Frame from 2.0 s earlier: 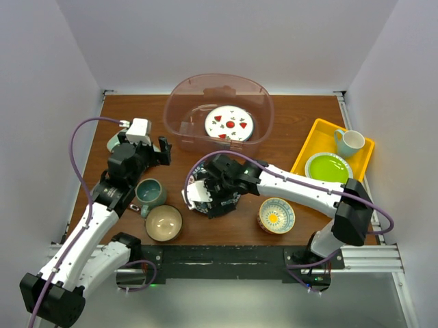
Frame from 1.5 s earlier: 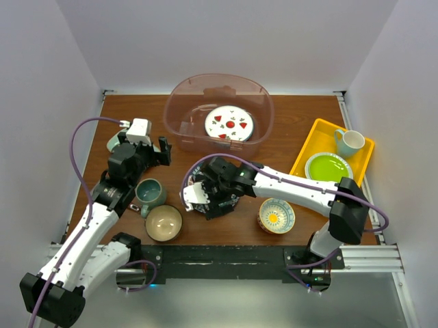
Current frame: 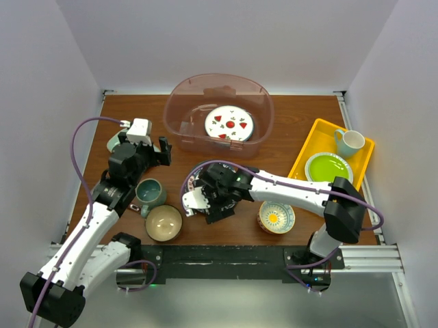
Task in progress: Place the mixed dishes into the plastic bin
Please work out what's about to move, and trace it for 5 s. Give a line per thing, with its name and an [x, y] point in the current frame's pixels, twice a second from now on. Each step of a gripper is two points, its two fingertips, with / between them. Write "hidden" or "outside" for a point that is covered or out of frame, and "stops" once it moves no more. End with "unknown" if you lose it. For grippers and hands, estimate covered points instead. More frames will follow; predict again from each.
robot's left gripper: [144, 141]/[170, 145] [144, 142]/[170, 145] [144, 142]/[170, 145] [144, 142]/[170, 145] [144, 142]/[170, 145] [144, 142]/[170, 145] [144, 142]/[170, 145] [144, 142]/[170, 145] [144, 142]/[170, 145] [144, 142]/[170, 145] [155, 146]/[178, 148]
robot's right gripper: [219, 212]/[210, 188] [220, 213]/[212, 192] [219, 211]/[212, 192] [222, 215]/[214, 196] [223, 211]/[216, 191] [221, 209]/[215, 189] [220, 208]/[214, 189] [219, 207]/[213, 188] [217, 202]/[216, 197] [218, 198]/[217, 195] [223, 193]/[222, 191]

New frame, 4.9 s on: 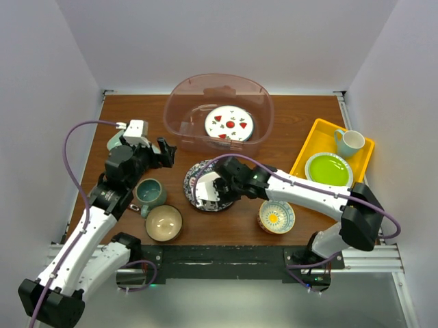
white plate with green lettered rim: [212, 183] [216, 181] [219, 177] [220, 175] [220, 175] [220, 175] [216, 177] [213, 177] [213, 175] [213, 169] [214, 153]
robot's left gripper: [151, 144]/[175, 146] [168, 155]/[187, 153] [178, 165]/[195, 158] [178, 170]/[194, 161] [177, 174]/[193, 164] [180, 178]/[197, 168] [188, 187]/[201, 173] [194, 185]/[199, 176] [194, 180]/[194, 180] [192, 170]/[192, 170] [192, 154]/[192, 154]
robot's right gripper: [222, 194]/[222, 193] [226, 191]/[226, 189] [232, 185]/[232, 183] [233, 186]/[233, 184] [233, 186]/[233, 184] [233, 186]/[233, 184] [231, 188]/[231, 186] [222, 188]/[221, 187] [220, 195]/[219, 192] [246, 188]/[242, 161] [255, 176]/[258, 148]

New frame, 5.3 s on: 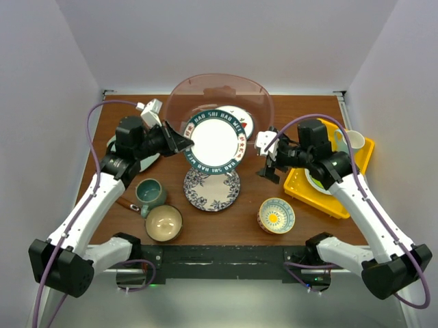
white plate with green lettered rim: [214, 141] [216, 122] [220, 106] [225, 98] [227, 106] [227, 112] [226, 117] [223, 120] [225, 121] stops
robot's left gripper: [192, 142]/[192, 142] [194, 123]/[194, 123] [199, 107]/[199, 107] [206, 99]/[206, 99] [210, 105]/[211, 105] [210, 113]/[211, 113] [208, 115]/[213, 112] [198, 117]/[210, 112] [188, 104]/[205, 101] [175, 94]/[196, 91] [160, 107]/[184, 106]
robot's right gripper: [256, 172]/[262, 145] [255, 173]/[262, 147] [255, 174]/[261, 149] [255, 176]/[261, 150] [255, 176]/[261, 150] [255, 177]/[261, 151] [255, 178]/[260, 152] [255, 178]/[260, 152] [255, 178]/[260, 152] [254, 179]/[258, 153] [246, 185]/[246, 159]

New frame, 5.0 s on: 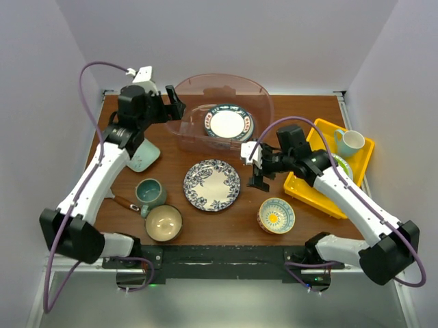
robot's left gripper: [161, 107]/[185, 105] [155, 124]/[179, 124] [154, 135]/[177, 136] [153, 138]/[176, 139] [152, 140]/[175, 140] [150, 141]/[173, 140] [149, 141]/[172, 141] stops
robot's right gripper: [246, 185]/[247, 159] [239, 191]/[236, 164] [229, 206]/[221, 180] [223, 211]/[213, 186] [221, 217]/[211, 193] [222, 220]/[212, 196] [223, 220]/[213, 197] [224, 219]/[214, 195] [225, 218]/[216, 195] [223, 211]/[217, 191] [221, 205]/[220, 201]

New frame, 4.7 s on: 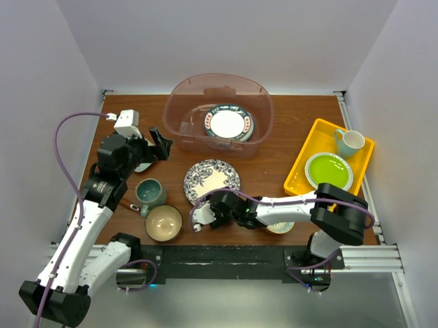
blue floral plate: [211, 185] [211, 182] [212, 182] [217, 190] [219, 192] [220, 191] [222, 188] [224, 186] [225, 184] [224, 177] [221, 172]
robot's left gripper: [147, 142]/[171, 141] [147, 145]/[171, 144] [155, 146]/[177, 145] [169, 149]/[188, 147] [177, 154]/[194, 151] [181, 157]/[197, 154] [186, 160]/[200, 155] [190, 163]/[202, 156] [193, 167]/[203, 156] [189, 175]/[201, 162] [193, 179]/[200, 168]
robot's right gripper: [221, 208]/[217, 191] [218, 201]/[218, 201] [220, 201]/[220, 200] [228, 207]/[228, 207] [230, 209]/[230, 208] [232, 206]/[232, 205] [234, 201]/[234, 201] [236, 199]/[236, 199] [238, 198]/[238, 198] [238, 190]/[238, 190] [231, 186]/[231, 186]

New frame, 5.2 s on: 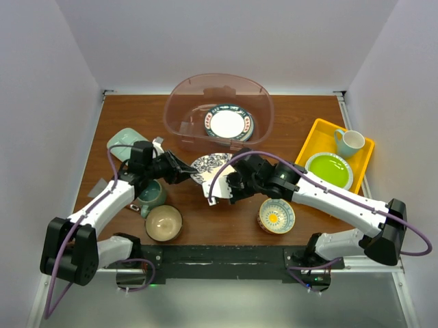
blue floral plate: [220, 172] [219, 170] [220, 170] [220, 162] [220, 154] [221, 146] [222, 129] [224, 113] [226, 104] stops
robot's left gripper: [196, 173]/[197, 171] [195, 174]/[195, 174] [195, 166]/[195, 166] [194, 159]/[194, 159] [193, 150]/[194, 150] [192, 137]/[193, 137] [193, 122]/[193, 122] [195, 104]/[196, 104] [199, 93]/[199, 93] [201, 95]/[201, 95] [202, 99]/[203, 99]
robot's right gripper: [230, 187]/[230, 187] [227, 193]/[226, 189] [239, 194]/[234, 173] [254, 184]/[253, 158] [264, 176]/[268, 147] [265, 168]/[274, 141] [260, 167]/[272, 142] stops

